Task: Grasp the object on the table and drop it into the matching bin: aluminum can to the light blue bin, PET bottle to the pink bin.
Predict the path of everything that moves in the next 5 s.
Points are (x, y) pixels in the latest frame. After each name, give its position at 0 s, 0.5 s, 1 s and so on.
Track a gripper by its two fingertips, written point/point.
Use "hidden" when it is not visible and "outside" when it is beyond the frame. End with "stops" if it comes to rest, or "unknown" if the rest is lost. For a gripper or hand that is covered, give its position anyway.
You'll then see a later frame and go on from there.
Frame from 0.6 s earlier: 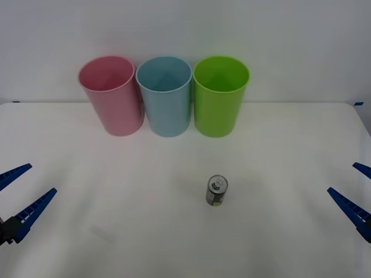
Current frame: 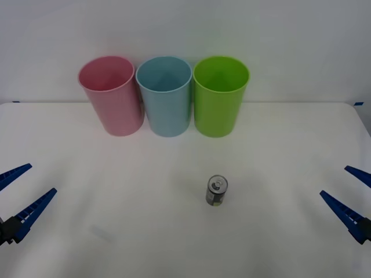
aluminum can: (217, 190) (217, 190) (217, 190) (217, 190) (217, 190) (217, 190) (217, 190) (217, 190) (216, 189) (215, 188) (225, 176)
robot's right gripper: (325, 191)/(348, 168) (298, 200)/(319, 176) (274, 208)/(293, 180) (251, 215)/(268, 186) (227, 211)/(246, 183) (209, 202)/(229, 176) (200, 198)/(221, 173) (199, 197)/(219, 173) (205, 187)/(209, 182) (206, 184)/(207, 182) (214, 171)/(215, 169)

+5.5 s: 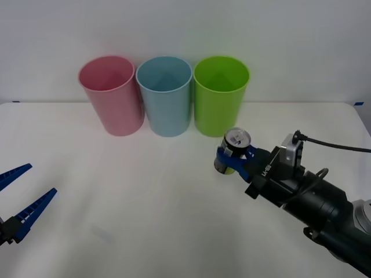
aluminum can: (232, 151) (219, 121) (206, 91) (192, 64) (177, 50) (167, 46) (163, 50) (163, 56) hidden hidden hidden
robot's right gripper: (220, 145)/(221, 143) (219, 118)/(221, 116) (203, 79)/(205, 78) (182, 54)/(184, 53) (168, 40)/(170, 39) (159, 37)/(161, 37) (155, 39)/(157, 38) (146, 43)/(168, 37) (143, 48)/(177, 37) (158, 70)/(191, 53) (183, 108)/(214, 85)

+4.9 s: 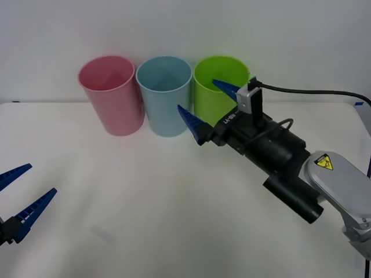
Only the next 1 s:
robot's right gripper: (180, 103)/(211, 81) (214, 135)/(242, 108) (256, 168)/(282, 138)

